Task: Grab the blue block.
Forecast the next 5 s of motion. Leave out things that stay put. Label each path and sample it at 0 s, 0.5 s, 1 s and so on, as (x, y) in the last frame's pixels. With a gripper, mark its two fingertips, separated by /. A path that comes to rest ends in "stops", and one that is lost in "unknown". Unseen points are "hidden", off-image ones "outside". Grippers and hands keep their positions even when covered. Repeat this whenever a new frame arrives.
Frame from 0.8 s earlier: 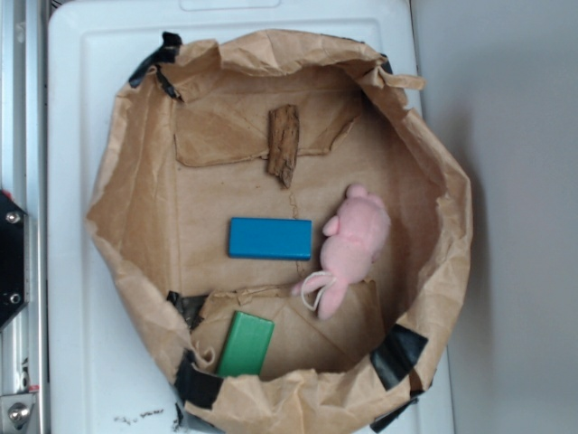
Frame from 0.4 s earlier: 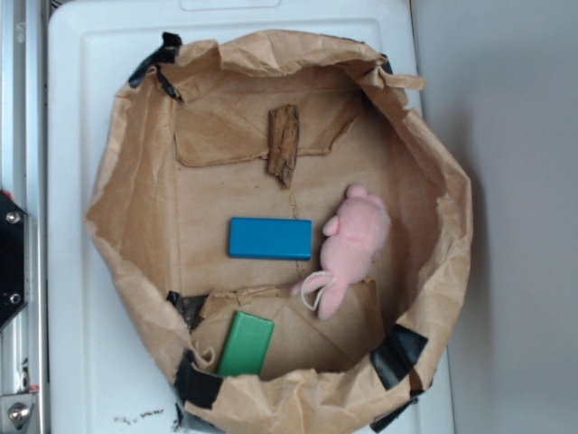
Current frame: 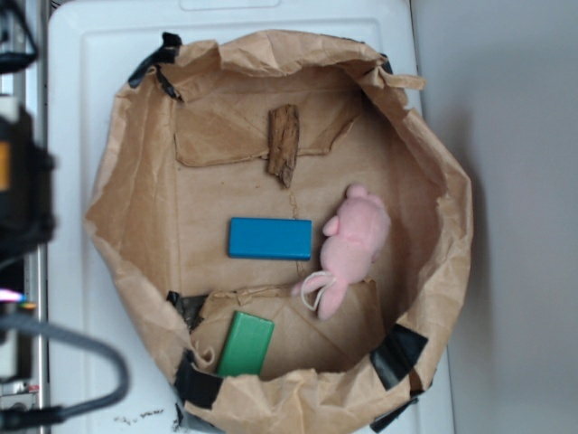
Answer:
blue block: (270, 239) (270, 239) (270, 239) (270, 239) (270, 239) (270, 239) (270, 239) (270, 239) (270, 239) (267, 240) (255, 247)
black robot gripper: outside outside outside (197, 136)/(193, 230) (244, 163)/(239, 251) (265, 176)/(261, 259) (261, 182)/(257, 263) (256, 188)/(252, 267) (268, 203)/(265, 270) (268, 217)/(266, 263) (256, 224)/(253, 269)

